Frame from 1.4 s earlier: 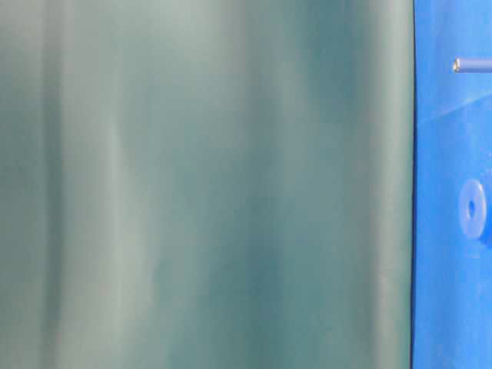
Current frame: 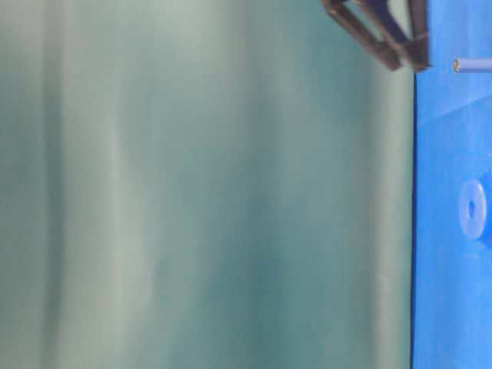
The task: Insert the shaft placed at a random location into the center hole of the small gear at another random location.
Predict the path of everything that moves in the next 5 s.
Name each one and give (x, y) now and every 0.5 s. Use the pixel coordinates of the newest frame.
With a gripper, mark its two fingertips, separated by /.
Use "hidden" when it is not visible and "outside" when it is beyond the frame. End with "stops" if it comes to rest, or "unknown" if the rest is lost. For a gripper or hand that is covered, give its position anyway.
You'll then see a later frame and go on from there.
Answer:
light blue shaft with metal tip: (484, 65) (484, 65) (484, 65) (473, 65) (420, 68) (423, 98) (427, 173) (434, 206) (439, 206) (419, 206) (429, 211)
black robot gripper: (421, 68)/(395, 67) (448, 71)/(430, 70) (467, 73)/(459, 72) (455, 73)/(447, 72) (402, 76)/(395, 76) (403, 106)/(396, 106) (406, 183)/(400, 182) (414, 220)/(408, 219) (419, 222)/(413, 220) (398, 220)/(392, 219) (409, 224)/(402, 223)

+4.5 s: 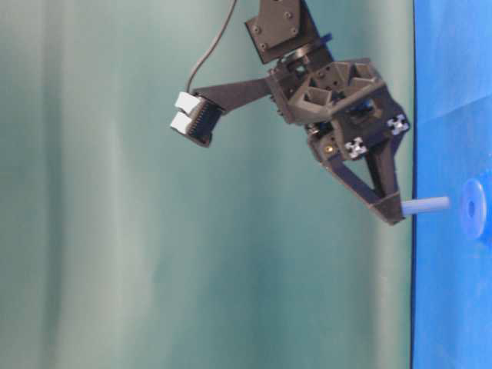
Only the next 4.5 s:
light blue shaft with metal tip: (418, 206) (428, 211) (443, 212) (471, 210) (487, 209) hidden (487, 211) stops
black robot gripper: (397, 220)/(391, 218) (408, 224)/(402, 223) (424, 226)/(418, 224) (452, 225)/(446, 223) (468, 224)/(461, 222) (471, 226)/(457, 220) (438, 231)/(418, 218) (394, 233)/(375, 217) (376, 221)/(359, 207) (378, 204)/(361, 191)

